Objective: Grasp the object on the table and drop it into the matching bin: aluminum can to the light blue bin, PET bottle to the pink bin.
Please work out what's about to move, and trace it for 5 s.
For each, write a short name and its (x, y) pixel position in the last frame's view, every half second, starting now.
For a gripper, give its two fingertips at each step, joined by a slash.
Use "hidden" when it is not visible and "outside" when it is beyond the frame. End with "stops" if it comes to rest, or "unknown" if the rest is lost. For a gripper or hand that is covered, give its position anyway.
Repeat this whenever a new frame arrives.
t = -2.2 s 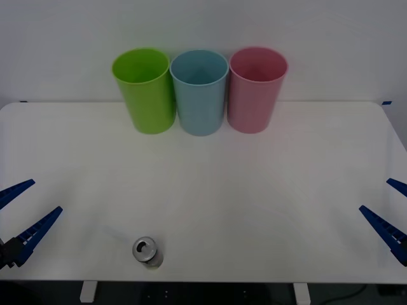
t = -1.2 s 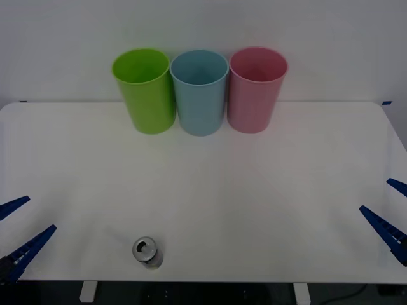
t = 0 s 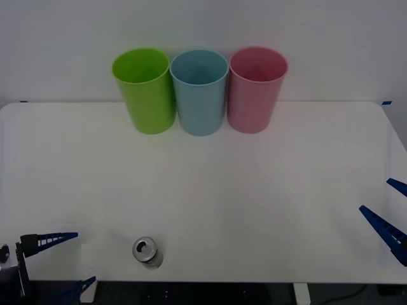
black aluminum soda can: (148, 253) (148, 253) (148, 253) (148, 253) (148, 253) (148, 253) (147, 253) (145, 250) (143, 234) (137, 206) (123, 172)
robot's left gripper: (93, 277)/(77, 237) (114, 284)/(101, 244) (136, 281)/(122, 241) (151, 276)/(134, 238) (159, 273)/(143, 235) (165, 271)/(148, 233) (161, 261)/(153, 243) (157, 251)/(156, 249) (158, 233)/(157, 230) (149, 202)/(147, 200) (132, 168)/(130, 167)

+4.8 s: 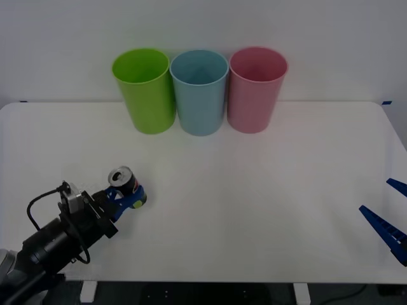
black aluminum soda can: (128, 187) (115, 149) (118, 101) (135, 70) (158, 51) (180, 32) (190, 22) (198, 21) (200, 34) hidden hidden
robot's left gripper: (139, 182)/(137, 181) (125, 142)/(124, 142) (128, 94)/(126, 94) (140, 53)/(138, 53) (164, 33)/(162, 32) (192, 23)/(190, 22) (197, 18)/(195, 17) (205, 17)/(203, 16) (215, 19)/(195, 13) (223, 24)/(187, 13) (209, 31)/(174, 22)

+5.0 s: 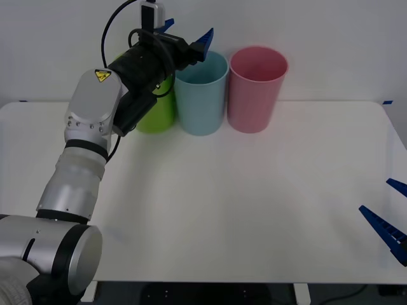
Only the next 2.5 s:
robot's left gripper: (209, 31)/(174, 22) (179, 54)/(145, 42) (140, 85)/(108, 68) (105, 116)/(71, 95) (76, 149)/(43, 123) (61, 176)/(30, 148)

